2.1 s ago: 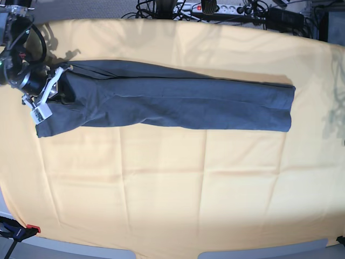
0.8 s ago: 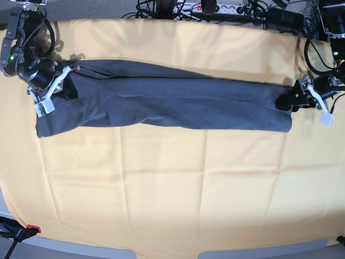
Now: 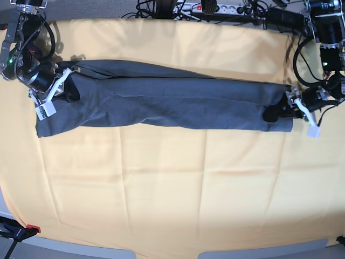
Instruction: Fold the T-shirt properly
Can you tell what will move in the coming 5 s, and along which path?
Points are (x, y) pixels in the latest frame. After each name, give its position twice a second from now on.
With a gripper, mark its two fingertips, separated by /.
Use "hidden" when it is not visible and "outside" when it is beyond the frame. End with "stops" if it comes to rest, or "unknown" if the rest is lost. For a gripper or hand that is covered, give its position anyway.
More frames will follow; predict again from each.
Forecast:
dark blue T-shirt: (157, 100) (157, 100) (156, 100) (156, 100) (150, 99) (136, 98) (123, 97) (116, 95) stops
robot's left gripper: (269, 108)/(261, 109) (260, 107)/(259, 107) (259, 112)/(258, 112) (257, 113)/(256, 113) (244, 121)/(243, 120) (202, 110)/(201, 109) (173, 121)/(169, 115) (160, 120)/(154, 108) (178, 113)/(178, 113) (169, 99)/(169, 99) (169, 100)/(169, 100)
robot's right gripper: (79, 102)/(79, 102) (81, 105)/(78, 107) (67, 110)/(66, 110) (67, 108)/(67, 108) (68, 108)/(67, 108) (68, 108)/(67, 108) (68, 107)/(68, 108) (69, 108)/(69, 108) (59, 141)/(59, 141) (53, 109)/(37, 108) (67, 100)/(58, 100)

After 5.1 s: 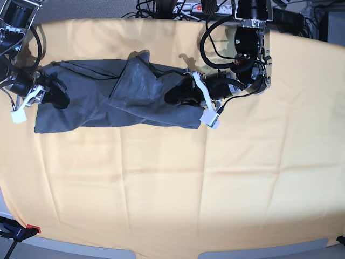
dark blue T-shirt: (116, 95) (94, 100) (104, 101) (114, 103) (127, 105) (138, 103) (141, 102) (141, 102) (139, 109) (135, 120) (133, 120)
robot's left gripper: (169, 101)/(169, 100) (190, 128)/(190, 128) (230, 110)/(230, 110) (233, 107)/(233, 107) (235, 108)/(235, 108) (237, 109)/(237, 109) (195, 94)/(195, 94) (154, 60)/(154, 60) (155, 94)/(155, 93) (177, 150)/(177, 150) (187, 176)/(187, 176)
robot's right gripper: (69, 100)/(61, 100) (38, 115)/(36, 115) (38, 130)/(35, 132) (105, 120)/(102, 123) (160, 112)/(150, 123) (143, 143)/(123, 166) (105, 153)/(105, 153) (107, 147)/(106, 147) (101, 126)/(101, 127) (111, 95)/(111, 95) (71, 120)/(71, 120)

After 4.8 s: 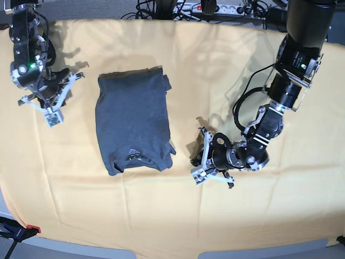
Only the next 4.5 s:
robot's left gripper: (195, 163)/(195, 163) (181, 173)/(181, 173) (133, 147)/(133, 147) (157, 135)/(156, 135) (177, 148)/(177, 148) (207, 100)/(207, 100) (255, 16)/(255, 16) outside outside outside
robot's right gripper: (69, 106)/(68, 106) (112, 107)/(112, 108) (120, 92)/(120, 92) (117, 82)/(116, 83) (76, 109)/(76, 110) (43, 76)/(43, 76) (31, 7)/(30, 7) outside outside outside

